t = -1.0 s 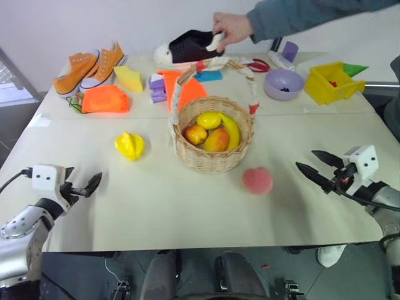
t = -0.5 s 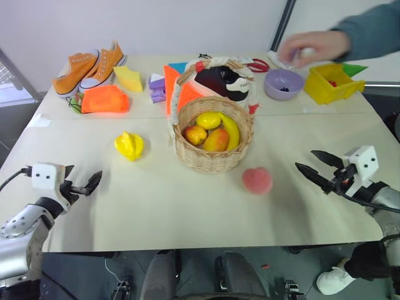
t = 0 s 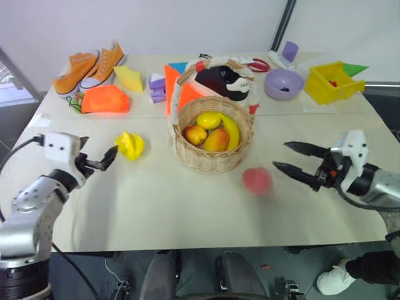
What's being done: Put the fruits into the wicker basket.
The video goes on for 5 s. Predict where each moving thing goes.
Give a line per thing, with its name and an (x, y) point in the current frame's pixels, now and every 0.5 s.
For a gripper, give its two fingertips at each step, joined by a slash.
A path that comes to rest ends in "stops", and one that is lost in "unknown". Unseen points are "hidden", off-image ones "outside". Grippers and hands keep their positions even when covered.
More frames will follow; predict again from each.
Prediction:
yellow starfruit: (129, 146) (131, 144) (127, 129) (121, 109) (182, 119) (196, 130) (196, 134) stops
pink peach: (258, 181) (258, 181) (258, 181) (258, 181) (258, 181) (258, 181) (258, 181) (258, 181) (251, 127) (230, 137) (228, 137)
left gripper: (89, 137)/(118, 145) (116, 139)/(138, 144) (117, 120)/(133, 124) (113, 99)/(121, 101) (177, 104)/(184, 112) (202, 99)/(219, 118) (195, 121)/(208, 146) (193, 165)/(200, 195) (174, 163)/(184, 186) (171, 160)/(182, 184) (189, 134)/(202, 161)
right gripper: (283, 144)/(273, 163) (243, 159)/(239, 186) (239, 157)/(234, 185) (236, 154)/(231, 183) (250, 146)/(244, 173) (258, 150)/(248, 178) (261, 159)/(249, 185) (258, 167)/(248, 189) (253, 112)/(238, 141) (239, 107)/(222, 135) (262, 92)/(237, 111)

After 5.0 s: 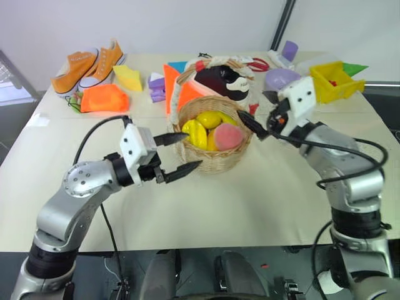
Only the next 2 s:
yellow starfruit: (194, 134) (208, 126) (242, 126) (275, 125) (288, 125)
pink peach: (228, 137) (246, 129) (282, 132) (318, 136) (331, 136)
wicker basket: (213, 125) (228, 117) (265, 119) (303, 121) (317, 121)
left gripper: (189, 134)/(202, 161) (184, 131)/(199, 155) (172, 133)/(187, 154) (160, 135)/(175, 154) (144, 140)/(159, 156)
right gripper: (262, 92)/(237, 111) (269, 95)/(261, 95) (322, 113)/(304, 116) (375, 131)/(347, 137) (373, 154)/(344, 167)

